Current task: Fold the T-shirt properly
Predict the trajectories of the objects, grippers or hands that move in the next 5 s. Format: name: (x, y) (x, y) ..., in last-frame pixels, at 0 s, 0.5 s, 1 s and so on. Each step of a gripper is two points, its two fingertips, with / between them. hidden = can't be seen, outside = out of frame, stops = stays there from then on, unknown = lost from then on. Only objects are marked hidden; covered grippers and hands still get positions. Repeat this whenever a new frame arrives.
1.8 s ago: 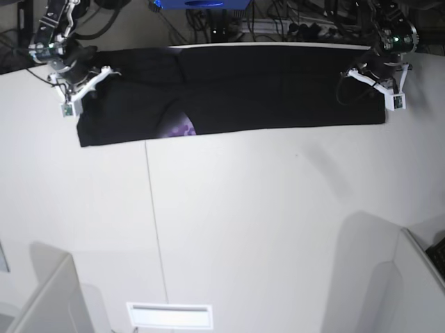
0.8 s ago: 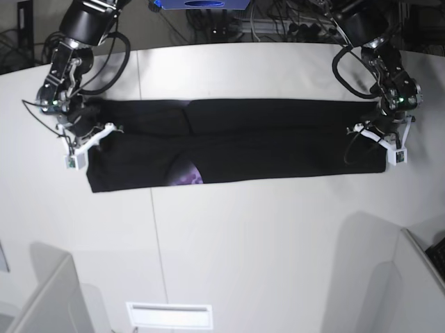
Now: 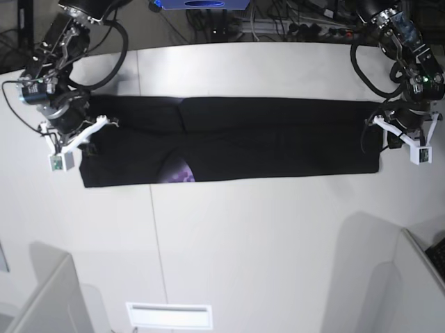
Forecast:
black T-shirt with purple and orange print: (229, 139) (229, 139) (229, 139) (229, 139) (237, 139) (245, 139) (252, 140) (250, 142) (241, 142) (228, 142) (220, 142)
robot's left gripper: (388, 148)/(388, 148) (400, 133)/(365, 138) (394, 135)/(363, 144) (380, 143)/(355, 149) (366, 144)/(361, 146) (380, 145)/(378, 145) (395, 158)/(392, 159) (386, 158)/(384, 158) (360, 157)/(357, 157) (329, 158)/(327, 158) (284, 162)/(282, 162)
robot's right gripper: (96, 158)/(96, 158) (103, 136)/(103, 136) (104, 133)/(104, 133) (104, 134)/(104, 134) (104, 134)/(104, 134) (104, 134)/(104, 134) (104, 135)/(104, 135) (104, 140)/(104, 140) stops

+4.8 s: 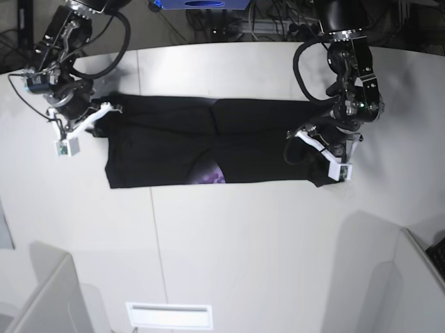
black T-shirt with purple and orange print: (222, 142) (216, 142) (214, 142) (213, 142) (213, 142) (213, 142) (199, 138) (190, 135) (189, 135) (201, 136) (212, 137)
robot's left gripper: (302, 162)/(300, 162) (267, 161)/(264, 161) (258, 163)/(255, 163) (250, 161)/(247, 161) (249, 158)/(246, 158) (252, 159)/(243, 157) (230, 148)/(206, 140) (213, 158)/(188, 145) (233, 142)/(224, 139) (263, 137)/(263, 137) (294, 145)/(294, 145)
robot's right gripper: (104, 141)/(104, 141) (103, 141)/(103, 141) (103, 141)/(103, 141) (103, 141)/(103, 141) (103, 141)/(103, 141) (103, 141)/(103, 141) (104, 141)/(104, 141) (104, 140)/(104, 140) (84, 155)/(84, 155) (95, 162)/(74, 156) (106, 155)/(86, 148)

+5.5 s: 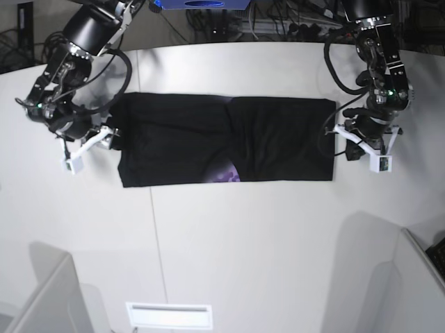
black T-shirt with purple and orange print: (224, 139) (224, 139) (224, 139) (213, 139) (187, 141) (200, 148) (221, 148) (234, 146) (240, 146) stops
robot's left gripper: (342, 160)/(342, 160) (359, 145)/(359, 145) (336, 150)/(336, 150) (314, 148)/(314, 148) (280, 148)/(280, 148) (277, 152)/(277, 152) (285, 150)/(285, 150) (287, 150)/(287, 150) (300, 147)/(300, 147) (342, 133)/(342, 133) (350, 131)/(350, 131)
robot's right gripper: (122, 152)/(102, 147) (131, 155)/(113, 149) (154, 151)/(135, 148) (152, 147)/(150, 146) (118, 156)/(116, 156) (136, 171)/(134, 171) (180, 173)/(178, 174) (221, 171)/(218, 171) (252, 160)/(249, 160) (251, 163)/(248, 164) (269, 158)/(249, 159)

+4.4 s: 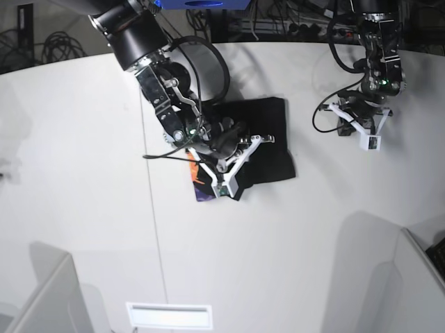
robot's left gripper: (338, 134)/(338, 134) (348, 131)/(348, 131) (367, 129)/(367, 129) (382, 127)/(382, 127) (382, 122)/(382, 122) (382, 122)/(382, 122) (381, 122)/(381, 122) (370, 134)/(369, 134) (330, 147)/(322, 146) (305, 149)/(277, 147) (287, 155)/(262, 157)
robot's right gripper: (249, 163)/(247, 164) (266, 158)/(250, 159) (286, 146)/(264, 150) (307, 125)/(286, 134) (268, 147)/(268, 147) (226, 171)/(226, 171) (272, 178)/(272, 178) (262, 192)/(262, 192) (189, 167)/(189, 167) (169, 153)/(169, 153) (162, 149)/(162, 149)

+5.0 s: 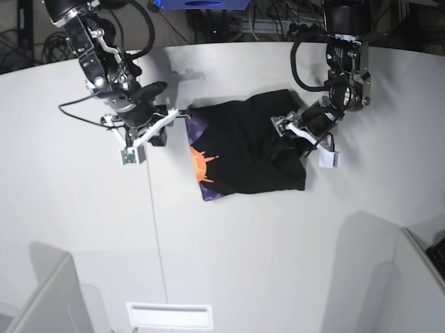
black T-shirt with purple and orange print: (245, 146) (246, 146) (243, 136) (239, 126) (236, 119) (224, 115) (214, 106) (215, 109) (217, 114) stops
robot's left gripper: (287, 155)/(262, 157) (278, 150)/(275, 151) (278, 147)/(275, 147) (257, 149)/(254, 146) (242, 145)/(241, 140) (217, 143)/(217, 138) (205, 132)/(206, 126) (205, 138)/(206, 133) (207, 170)/(211, 137) (219, 213)/(209, 176) (274, 201)/(248, 168)
robot's right gripper: (162, 149)/(162, 149) (138, 143)/(138, 143) (135, 138)/(135, 138) (108, 129)/(108, 129) (96, 122)/(96, 122) (100, 122)/(100, 122) (100, 122)/(100, 122) (100, 122)/(100, 122) (101, 122)/(101, 122) (101, 122)/(101, 122) (110, 133)/(110, 133)

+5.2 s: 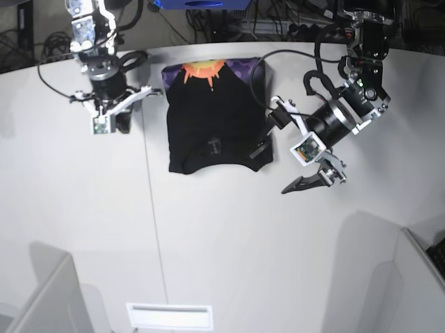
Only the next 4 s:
robot's left gripper: (285, 189)/(256, 157) (321, 145)/(289, 119) (345, 109)/(309, 83) (327, 65)/(294, 38) (322, 9)/outside outside outside outside (305, 8)/(281, 7)
robot's right gripper: (128, 134)/(128, 134) (142, 115)/(142, 115) (144, 89)/(144, 89) (148, 44)/(148, 44) (145, 5)/(145, 5) outside outside outside (151, 9)/(151, 9)

